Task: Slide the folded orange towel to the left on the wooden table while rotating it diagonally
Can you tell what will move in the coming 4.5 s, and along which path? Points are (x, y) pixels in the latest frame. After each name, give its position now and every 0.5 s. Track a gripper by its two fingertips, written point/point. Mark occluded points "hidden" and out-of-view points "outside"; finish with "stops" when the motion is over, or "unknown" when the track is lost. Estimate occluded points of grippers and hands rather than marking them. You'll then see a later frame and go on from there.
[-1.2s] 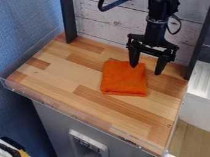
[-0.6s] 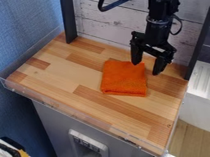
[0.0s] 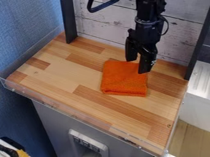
folded orange towel: (124, 78) (124, 78) (124, 78) (124, 78) (117, 81) (107, 84) (99, 87) (94, 88) (89, 90) (89, 90)
black robot gripper: (131, 61)/(142, 73) (135, 65)/(138, 70) (134, 76)/(135, 78) (132, 80)/(133, 82) (124, 82)/(126, 83) (114, 84)/(116, 85) (106, 85)/(109, 86) (100, 85)/(104, 86) (84, 77)/(95, 79) (66, 61)/(84, 67)

